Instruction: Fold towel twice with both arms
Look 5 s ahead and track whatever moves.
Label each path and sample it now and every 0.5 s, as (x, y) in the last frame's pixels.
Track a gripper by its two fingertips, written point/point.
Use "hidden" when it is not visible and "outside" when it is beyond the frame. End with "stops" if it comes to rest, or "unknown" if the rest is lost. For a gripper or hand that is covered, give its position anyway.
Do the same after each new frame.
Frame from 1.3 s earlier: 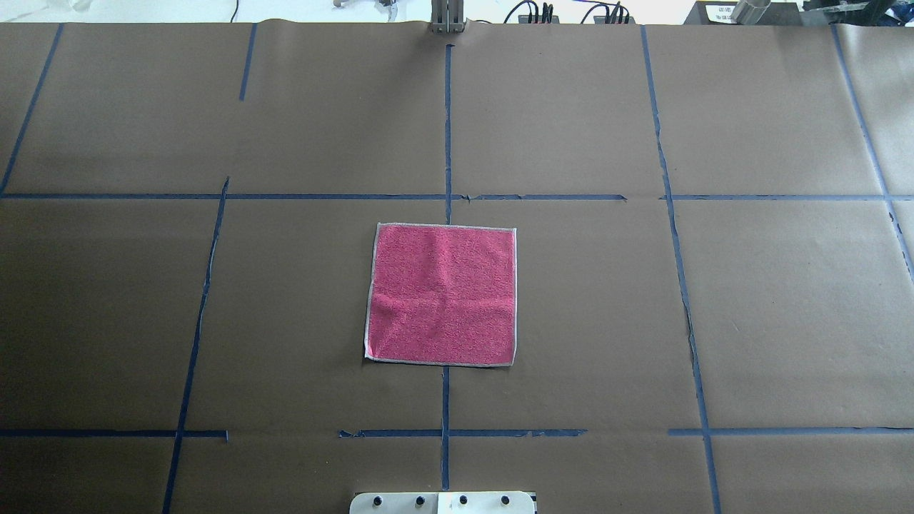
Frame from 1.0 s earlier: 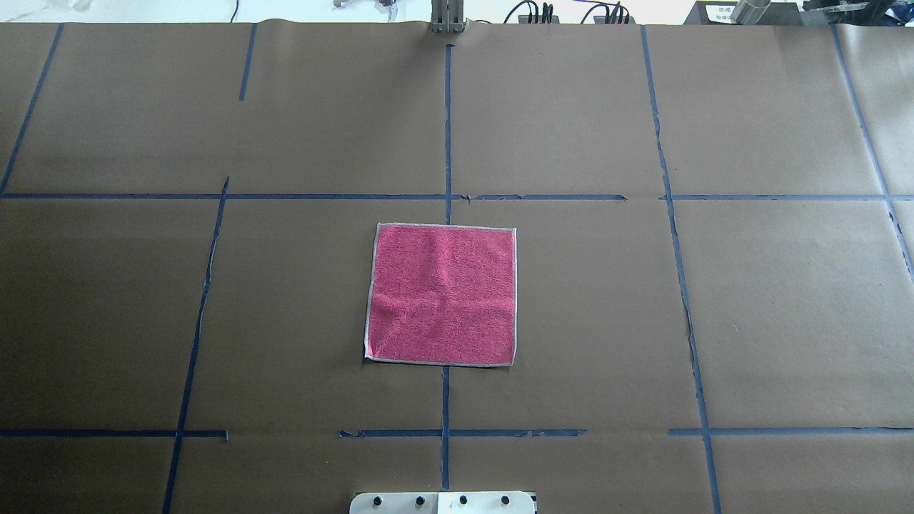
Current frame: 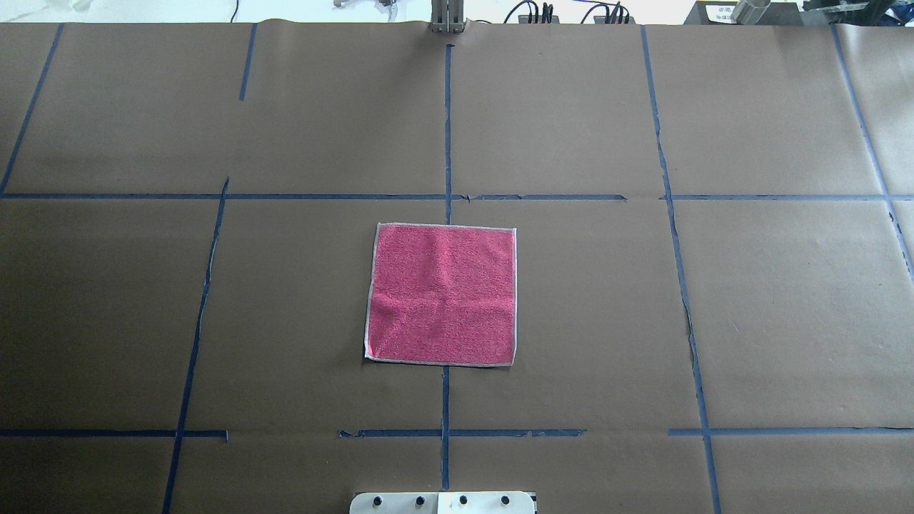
robot's right gripper: outside outside outside (840, 268)/(898, 273) (675, 290)/(731, 306) (554, 334)/(609, 354) (501, 351)/(555, 374) (485, 347)/(532, 372) (489, 349)/(529, 371) (497, 354)/(518, 367) (506, 359)/(506, 359)

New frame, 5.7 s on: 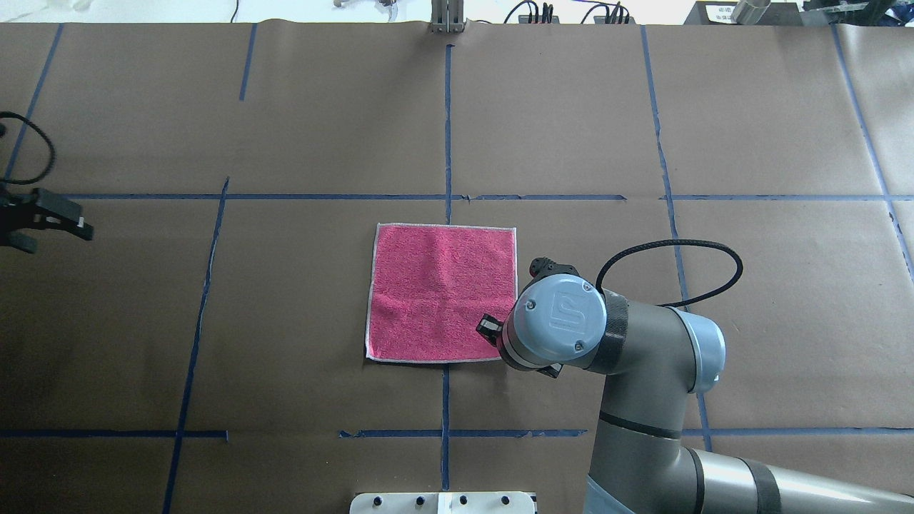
robot's left gripper: (34, 247)/(87, 236) (184, 279)/(236, 258) (310, 333)/(362, 311) (346, 357)/(387, 339) (358, 354)/(388, 341) (359, 355)/(384, 344) (361, 358)/(383, 349) (366, 360)/(379, 355) (376, 357)/(376, 357) (387, 356)/(387, 356) (387, 341)/(387, 340)
robot's right gripper: (510, 353)/(510, 353) (513, 353)/(513, 353) (514, 354)/(514, 354) (514, 354)/(514, 354) (514, 354)/(515, 354) (514, 354)/(514, 354) (514, 354)/(514, 354) (514, 353)/(514, 354) (514, 353)/(514, 353) (523, 361)/(524, 361) (528, 333)/(528, 333)

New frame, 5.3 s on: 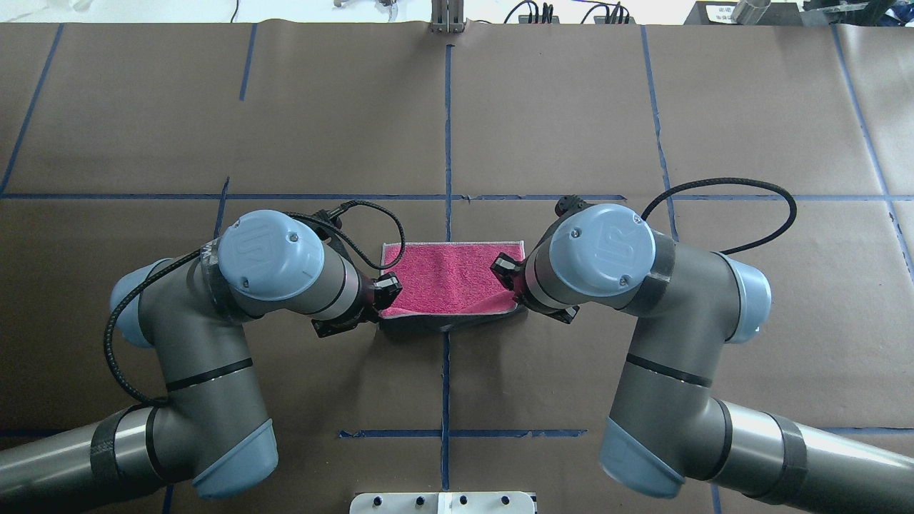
pink and gray towel: (451, 286) (451, 281) (451, 277) (451, 273) stops
robot's left gripper: (377, 317)/(377, 317) (381, 284)/(381, 284) (378, 263)/(378, 263) (377, 253)/(377, 253) (384, 250)/(384, 250) (377, 247)/(395, 236) (359, 256)/(393, 234) (364, 283)/(396, 260) (370, 306)/(399, 283) (378, 304)/(390, 295) (384, 296)/(385, 296)
robot's right gripper: (519, 298)/(519, 298) (516, 271)/(516, 271) (513, 257)/(513, 257) (518, 252)/(518, 252) (517, 251)/(517, 251) (499, 237)/(524, 257) (499, 231)/(544, 266) (533, 225)/(579, 263) stops

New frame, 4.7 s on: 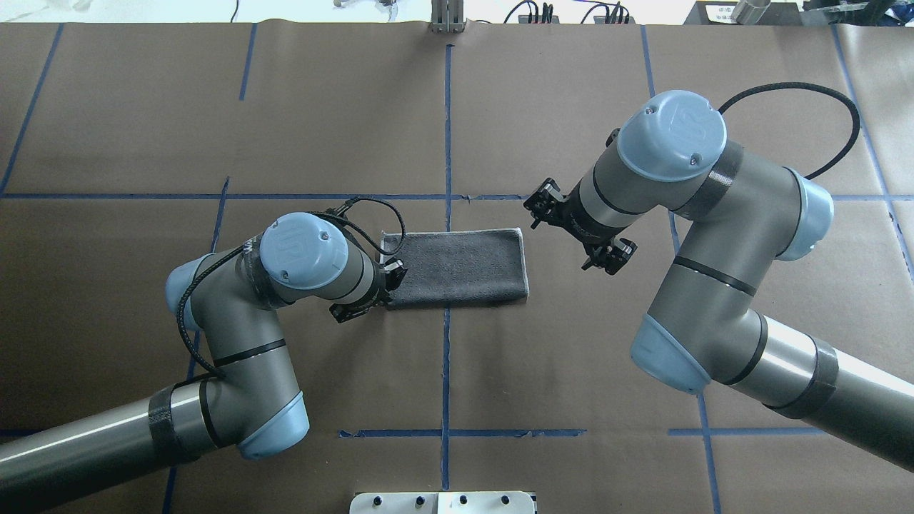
pink and gray towel: (453, 267) (453, 266) (468, 266) (483, 267) (496, 265) (505, 260) stops
robot's left gripper: (381, 302)/(388, 297) (383, 291)/(384, 291) (415, 265)/(415, 265) (477, 260)/(477, 260) (514, 272)/(515, 272) (536, 257)/(537, 256) (541, 247)/(549, 242) (525, 235)/(567, 212) (453, 226)/(497, 204) (316, 223)/(362, 214) (123, 196)/(172, 201)
robot's right gripper: (537, 227)/(583, 263) (538, 225)/(585, 262) (584, 212)/(632, 250) (630, 197)/(680, 237) (643, 193)/(693, 234) (648, 196)/(697, 237) (661, 204)/(711, 245) (671, 209)/(722, 251) (696, 218)/(752, 252) (758, 218)/(820, 237) (845, 228)/(910, 233)

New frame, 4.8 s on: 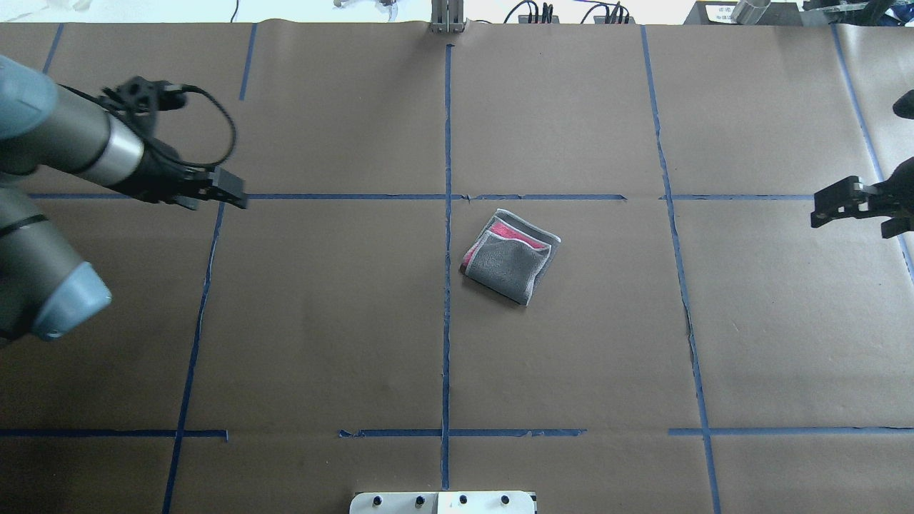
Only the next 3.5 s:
robot's left gripper: (197, 205)/(243, 204) outside/(36, 208) outside outside outside outside outside outside
robot's right gripper: (814, 223)/(880, 232) (902, 242)/outside outside outside outside outside outside outside

